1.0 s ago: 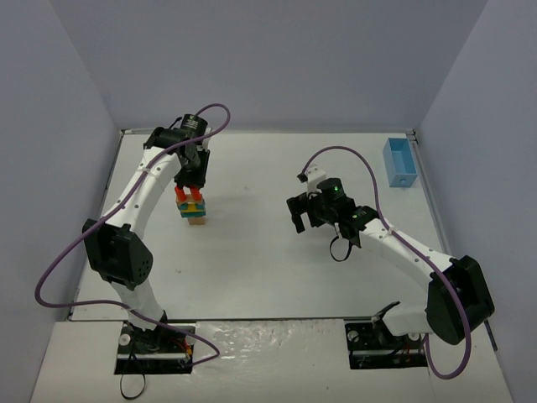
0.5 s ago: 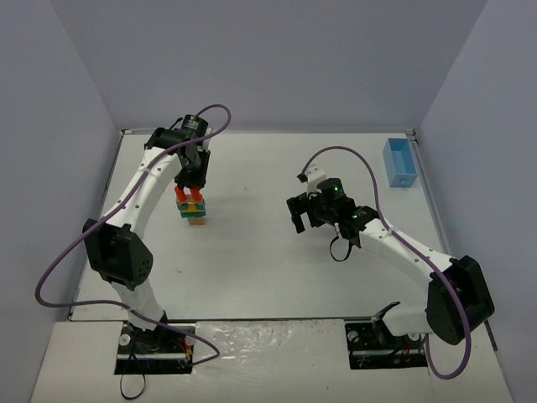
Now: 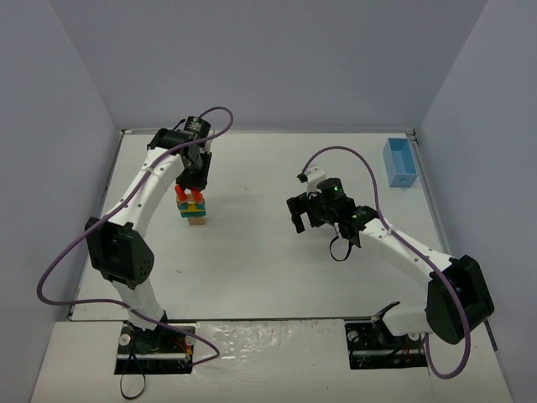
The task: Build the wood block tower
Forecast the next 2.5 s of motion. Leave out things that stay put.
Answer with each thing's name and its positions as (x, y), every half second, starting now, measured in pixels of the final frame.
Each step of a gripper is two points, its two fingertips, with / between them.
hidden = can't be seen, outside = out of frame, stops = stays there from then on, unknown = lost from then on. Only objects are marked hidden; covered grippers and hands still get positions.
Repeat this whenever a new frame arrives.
left gripper: (184, 189)/(201, 190) (182, 189)/(203, 186) (181, 188)/(206, 183) (180, 188)/(208, 179) (126, 203)/(150, 200) (80, 216)/(102, 218)
right gripper: (300, 232)/(315, 226) (301, 231)/(317, 225) (302, 230)/(318, 224) (303, 229)/(319, 223) (349, 197)/(382, 196) (388, 170)/(435, 172)

